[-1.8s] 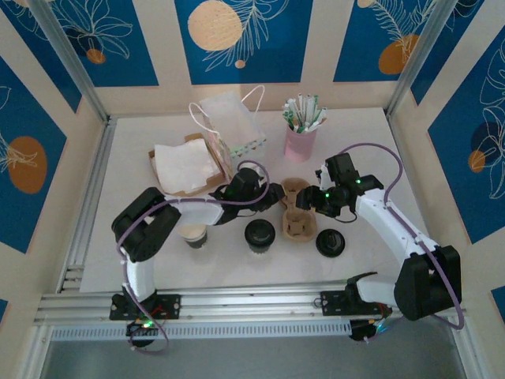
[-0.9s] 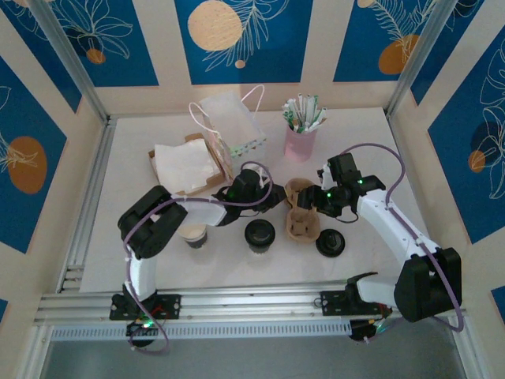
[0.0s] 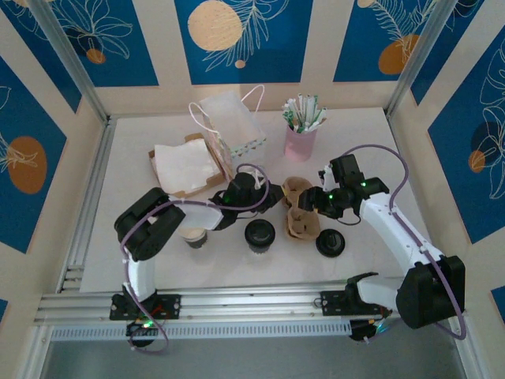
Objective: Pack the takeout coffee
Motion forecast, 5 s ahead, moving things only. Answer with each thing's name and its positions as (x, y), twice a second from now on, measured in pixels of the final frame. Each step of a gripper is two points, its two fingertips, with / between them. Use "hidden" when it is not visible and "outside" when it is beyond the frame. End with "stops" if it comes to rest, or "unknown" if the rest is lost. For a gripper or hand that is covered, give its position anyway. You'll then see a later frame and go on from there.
brown pulp cup carrier: (300, 208) (299, 208) (299, 208) (299, 208) (299, 208) (299, 208) (301, 205) (307, 197) (319, 182) stops
robot's left gripper: (287, 193)/(287, 193) (286, 193)/(286, 193) (285, 193)/(285, 193) (285, 193)/(285, 193) (285, 193)/(285, 193) (285, 193)/(285, 193) (283, 194)/(287, 190) (279, 193)/(288, 185) (252, 173)/(275, 166) (205, 140)/(226, 132) (207, 137)/(220, 133)
robot's right gripper: (300, 205)/(315, 210) (297, 207)/(309, 210) (296, 205)/(308, 207) (295, 206)/(308, 208) (295, 206)/(307, 208) (296, 206)/(305, 208) (297, 204)/(306, 205) (302, 199)/(312, 200) (315, 182)/(325, 184) stops

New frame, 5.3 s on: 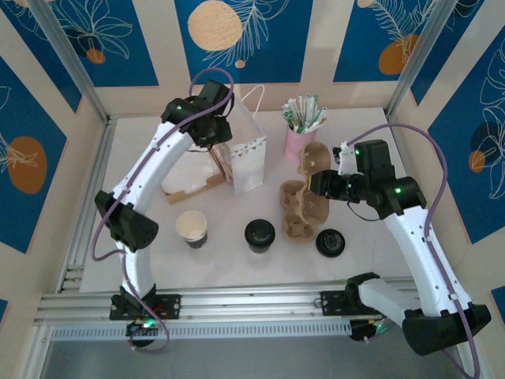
brown pulp cup carrier: (314, 183) (312, 182) (311, 180) (307, 176) (299, 166) (277, 146) (256, 137) (247, 138) (249, 145) (248, 151) (250, 154)
white paper bag with handles: (234, 142) (237, 149) (241, 155) (246, 166) (247, 173) (247, 174) stops
robot's left gripper: (210, 137)/(222, 134) (220, 137)/(221, 137) (225, 146)/(225, 146) (225, 167)/(225, 167) (222, 173)/(237, 170) (195, 151)/(218, 146) (191, 139)/(211, 134) (190, 139)/(207, 132) (191, 138)/(207, 132) (193, 136)/(208, 130) (202, 135)/(209, 133)
robot's right gripper: (311, 183)/(320, 185) (310, 183)/(319, 184) (308, 181)/(317, 182) (307, 181)/(316, 181) (301, 169)/(309, 170) (276, 145)/(283, 147) (252, 137)/(261, 140) (242, 139)/(251, 142) (245, 145)/(254, 147) (243, 152)/(253, 153) (244, 154)/(255, 154)

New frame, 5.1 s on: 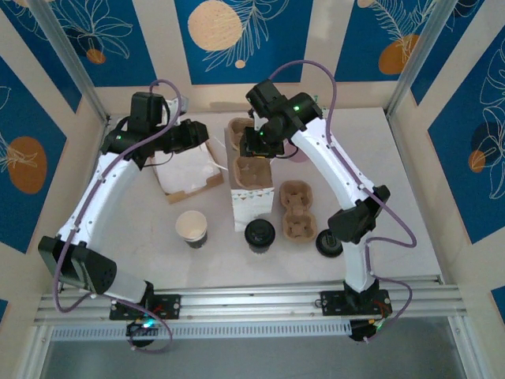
brown pulp cup carrier: (250, 154) (248, 157) (247, 161) (249, 162) (251, 163) (254, 164) (257, 163) stops
white paper bag with handles: (249, 177) (249, 177) (250, 180) (250, 180) (252, 182) (255, 184) (258, 183) stops
robot's left gripper: (204, 136)/(208, 134) (208, 139)/(208, 139) (207, 140)/(207, 140) (207, 141)/(207, 141) (204, 140)/(205, 140) (181, 131)/(206, 124) (196, 119)/(218, 118) (215, 127)/(232, 130) (219, 134)/(236, 137) stops
robot's right gripper: (245, 155)/(255, 155) (243, 158)/(253, 158) (242, 161)/(253, 160) (243, 165)/(254, 165) (246, 167)/(257, 165) (250, 167)/(260, 166) (255, 165)/(265, 164) (255, 165)/(265, 165) (255, 166)/(265, 166) stops

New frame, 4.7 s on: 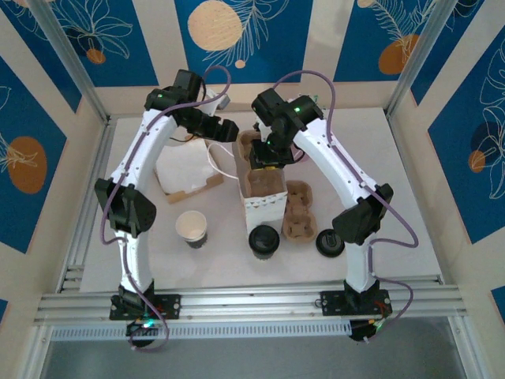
brown pulp cup carrier: (260, 165) (260, 166) (259, 167) (262, 170) (260, 171) (257, 172) stops
robot's left gripper: (221, 135)/(237, 138) (218, 132)/(235, 134) (216, 132)/(234, 134) (216, 132)/(234, 133) (215, 132)/(233, 134) (213, 129)/(231, 130) (204, 129)/(223, 130) (200, 138)/(218, 138) (207, 152)/(215, 152) (212, 152)/(212, 152) (212, 153)/(212, 153)
robot's right gripper: (256, 169)/(266, 168) (256, 170)/(266, 169) (253, 173)/(263, 172) (257, 174)/(266, 173) (256, 176)/(266, 175) stops

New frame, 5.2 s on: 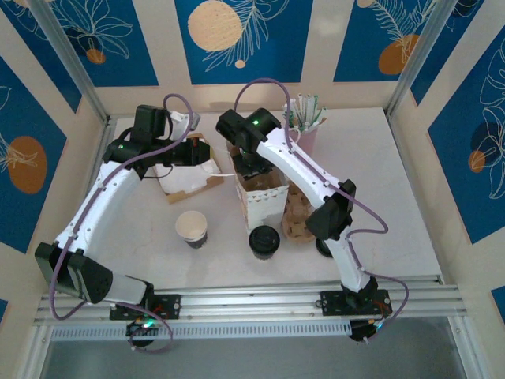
brown pulp cup carrier: (256, 174) (255, 176) (256, 180) (257, 184) (257, 187) (258, 190) stops
robot's right gripper: (252, 175)/(261, 172) (252, 179)/(261, 176) (252, 183)/(261, 180) (254, 194)/(263, 190) (255, 195)/(264, 192) (255, 199)/(264, 196) (256, 197)/(267, 194) (256, 199)/(268, 195) (251, 196)/(268, 190) (249, 196)/(270, 190) (245, 188)/(267, 181)

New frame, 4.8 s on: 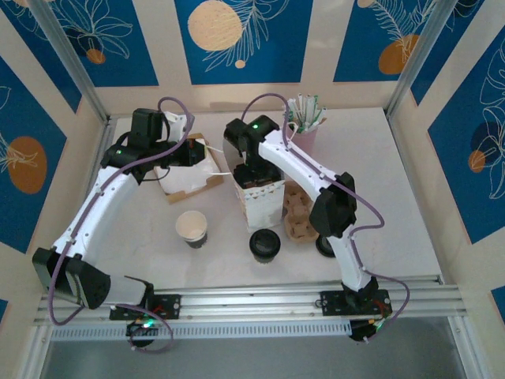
robot's left gripper: (205, 151)/(206, 151) (204, 151)/(206, 151) (199, 151)/(211, 150) (192, 147)/(214, 146) (180, 141)/(206, 141) (160, 136)/(188, 137) (149, 150)/(178, 151) (153, 178)/(175, 176) (170, 201)/(182, 199) (182, 212)/(191, 209) (191, 211)/(203, 207)
robot's right gripper: (246, 191)/(268, 184) (244, 182)/(267, 176) (241, 175)/(265, 169) (242, 168)/(266, 162) (241, 161)/(267, 155) (253, 155)/(279, 149) (277, 162)/(302, 156) (299, 180)/(321, 174) (306, 195)/(326, 192) (310, 200)/(328, 202) (286, 220)/(304, 219)

